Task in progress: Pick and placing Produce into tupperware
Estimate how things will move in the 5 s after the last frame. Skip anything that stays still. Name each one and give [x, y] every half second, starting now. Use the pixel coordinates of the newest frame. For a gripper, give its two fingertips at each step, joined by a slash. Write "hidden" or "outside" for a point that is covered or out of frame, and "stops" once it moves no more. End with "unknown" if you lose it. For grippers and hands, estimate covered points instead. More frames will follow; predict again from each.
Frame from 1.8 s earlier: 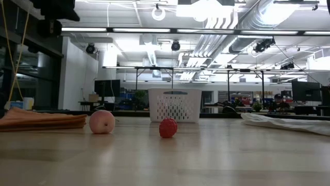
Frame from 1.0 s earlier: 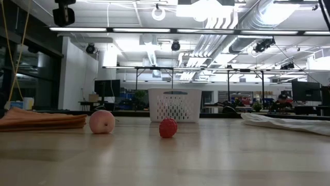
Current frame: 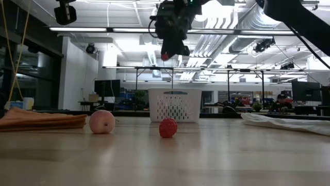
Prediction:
small red fruit: [165, 57] [168, 73] [170, 89] [169, 103] [165, 109] stops
robot's left gripper: outside outside outside outside outside outside outside outside [93, 2]/[93, 2] [94, 3]/[94, 3] [95, 7]/[95, 7]
robot's right gripper: [163, 54]/[166, 58] [169, 80]/[172, 82] [174, 94]/[176, 95] [174, 107]/[176, 108] [172, 107]/[175, 108] [172, 107]/[176, 108] [171, 99]/[175, 100] [161, 40]/[165, 45] outside outside outside

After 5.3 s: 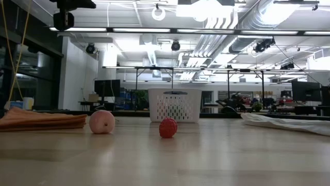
robot's left gripper: [96, 7]/[96, 7] [96, 7]/[96, 7] [95, 6]/[95, 6] [95, 6]/[95, 6] [94, 4]/[94, 4] [94, 3]/[94, 3] outside outside outside outside outside
robot's right gripper: outside outside outside outside outside outside outside outside outside [177, 3]/[189, 12] [162, 20]/[179, 31]

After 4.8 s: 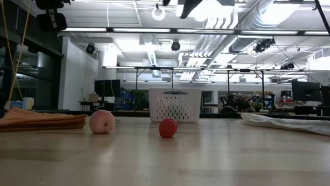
red raspberry: [168, 128] [168, 128] [168, 128] [166, 128] [165, 128] [167, 128] [171, 127] [172, 125] [171, 122] [170, 120] [180, 70]
robot's right gripper: [170, 9]/[185, 20] [164, 46]/[183, 55] [163, 82]/[183, 90] [155, 108]/[175, 114] [157, 125]/[179, 131] [166, 127]/[187, 131] [161, 126]/[181, 130] [164, 127]/[181, 130] [165, 127]/[181, 130] [167, 127]/[179, 129] [167, 76]/[177, 80]

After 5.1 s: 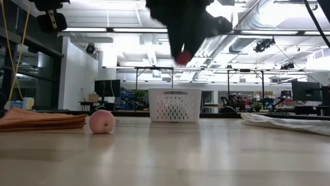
red raspberry: [183, 58] [191, 1] hidden hidden hidden hidden [187, 26] [176, 52] [174, 74] [176, 94] [177, 99]
robot's left gripper: [64, 0]/[64, 0] [65, 1]/[65, 0] [70, 7]/[70, 6] [87, 1]/[87, 1] outside outside outside outside outside outside outside
robot's right gripper: [177, 63]/[186, 67] [186, 4]/[192, 9] outside outside outside outside [186, 24]/[186, 28] [175, 48]/[176, 52] [172, 75]/[174, 78] [173, 94]/[174, 96] [177, 103]/[179, 104]

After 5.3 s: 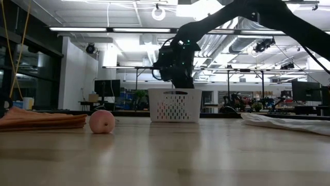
red raspberry: [177, 100] [176, 112] [174, 114] stops
robot's left gripper: outside outside outside [119, 5]/outside [108, 36]/[102, 22] [106, 48]/[98, 38] [94, 71]/[81, 65] [105, 69]/[89, 63] [100, 87]/[82, 83] [110, 91]/[92, 89] [112, 106]/[87, 106]
robot's right gripper: [179, 104]/[180, 105] [181, 103]/[183, 105] [177, 75]/[179, 78] [198, 24]/[200, 27] outside outside outside outside stops

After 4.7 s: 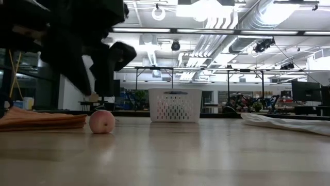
pink peach: [102, 122] [102, 122] [102, 122] [101, 122] [100, 122] [101, 120] [122, 106] [160, 75] [180, 37] [185, 10] hidden
robot's left gripper: [111, 95]/[92, 94] [119, 105]/[89, 105] [118, 117]/[88, 121] [117, 122]/[87, 127] [112, 123]/[87, 125] [109, 123]/[90, 125] [130, 106]/[114, 107] [166, 78]/[161, 75] [183, 38]/[183, 32] [187, 8]/outside outside

